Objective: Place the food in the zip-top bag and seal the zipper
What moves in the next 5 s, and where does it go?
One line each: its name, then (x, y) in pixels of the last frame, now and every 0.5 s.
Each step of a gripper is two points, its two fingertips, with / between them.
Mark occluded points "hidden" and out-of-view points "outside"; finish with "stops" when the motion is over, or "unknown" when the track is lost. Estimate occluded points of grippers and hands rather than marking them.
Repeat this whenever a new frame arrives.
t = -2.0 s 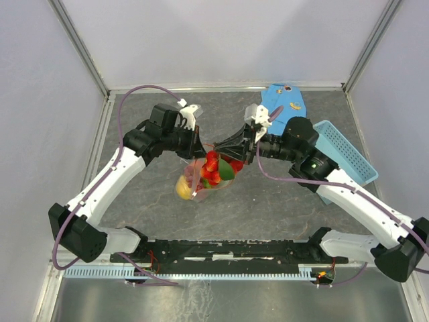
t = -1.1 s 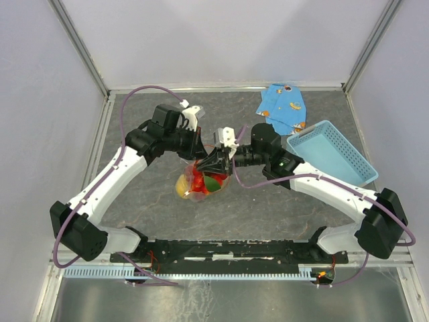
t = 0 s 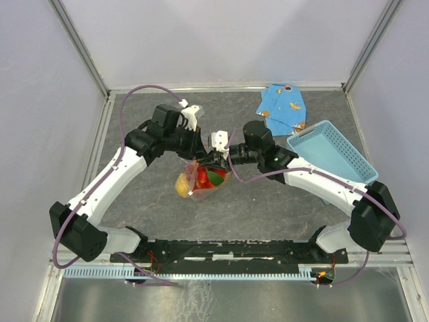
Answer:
clear zip-top bag with red zipper: (201, 178) (203, 174) (204, 170) (204, 171) (204, 171) (204, 171) (204, 172) (205, 173) (208, 175) (210, 176) (213, 177)
red fruit bunch with green leaf: (209, 177) (210, 169) (210, 164) (209, 163) (209, 163) (210, 165) (210, 166) (211, 169) (215, 170) (219, 171) (223, 172)
robot's left gripper: (206, 155)/(207, 155) (177, 158)/(189, 161) (179, 178)/(191, 184) (185, 176)/(195, 181) (192, 178)/(192, 178) (191, 177)/(191, 177) (191, 177)/(191, 177) (189, 177)/(189, 177) (187, 176)/(187, 176) (187, 176)/(187, 176) (191, 171)/(191, 171)
robot's right gripper: (199, 163)/(199, 163) (199, 154)/(199, 154) (199, 149)/(199, 149) (198, 147)/(198, 147) (199, 148)/(199, 148) (207, 157)/(207, 157) (197, 170)/(197, 170) (194, 174)/(191, 165) (206, 162)/(202, 147) (224, 150)/(225, 140) (243, 149)/(243, 149)

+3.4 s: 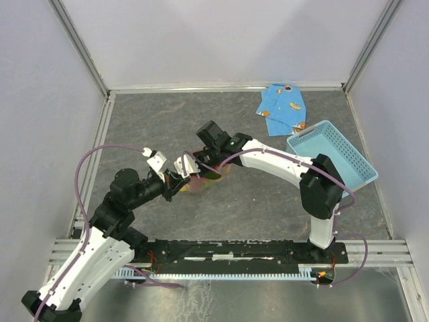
clear zip-top bag with red zipper: (204, 173) (207, 174) (210, 176) (212, 177) (215, 178) (218, 179) (220, 180) (223, 182) (225, 177) stops
red fruit bunch with green leaf: (210, 168) (214, 169) (218, 170) (222, 171) (225, 173) (229, 174) (233, 175) (237, 176) (238, 171) stops
robot's left gripper: (189, 178)/(189, 178) (187, 176)/(187, 176) (187, 176)/(187, 176) (189, 174)/(189, 174) (197, 168)/(197, 168) (203, 166)/(203, 166) (202, 164)/(202, 164) (200, 162)/(200, 162) (192, 156)/(199, 164) (194, 157)/(203, 169) (204, 162)/(204, 162)
robot's right gripper: (192, 172)/(191, 170) (201, 166)/(196, 152) (223, 152)/(223, 138) (234, 149)/(234, 149) (263, 155)/(263, 155) (259, 161)/(262, 154) (226, 172)/(228, 153) (211, 180)/(213, 165) (217, 171)/(217, 171) stops

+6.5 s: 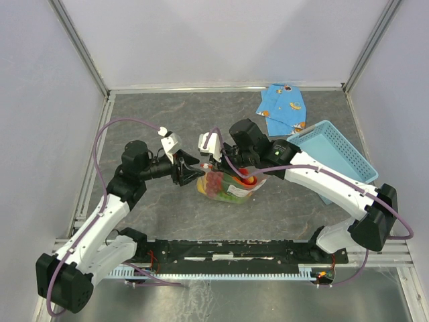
clear zip-top bag with red zipper: (229, 182) (229, 182) (227, 183) (225, 182) (225, 180) (224, 177) (222, 174) (226, 171) (219, 163) (227, 172) (240, 203)
red fruit bunch with green leaf: (241, 178) (241, 178) (239, 178) (237, 177) (237, 176) (234, 173) (231, 170) (235, 166) (226, 154) (232, 166) (254, 204)
robot's left gripper: (200, 161)/(205, 172) (207, 171)/(207, 171) (207, 170)/(207, 170) (205, 169)/(205, 169) (203, 164)/(203, 164) (195, 157)/(195, 157) (185, 153)/(185, 153) (177, 146)/(177, 146) (161, 130)/(173, 134) (128, 143)/(153, 144) (118, 158)/(141, 155)
robot's right gripper: (212, 169)/(212, 169) (210, 170)/(210, 170) (205, 170)/(206, 162) (203, 165)/(203, 165) (220, 163)/(220, 163) (239, 162)/(239, 162) (259, 161)/(259, 161) (262, 154)/(263, 154) (251, 138)/(252, 137) (271, 157)/(283, 149) (309, 159)/(336, 161)

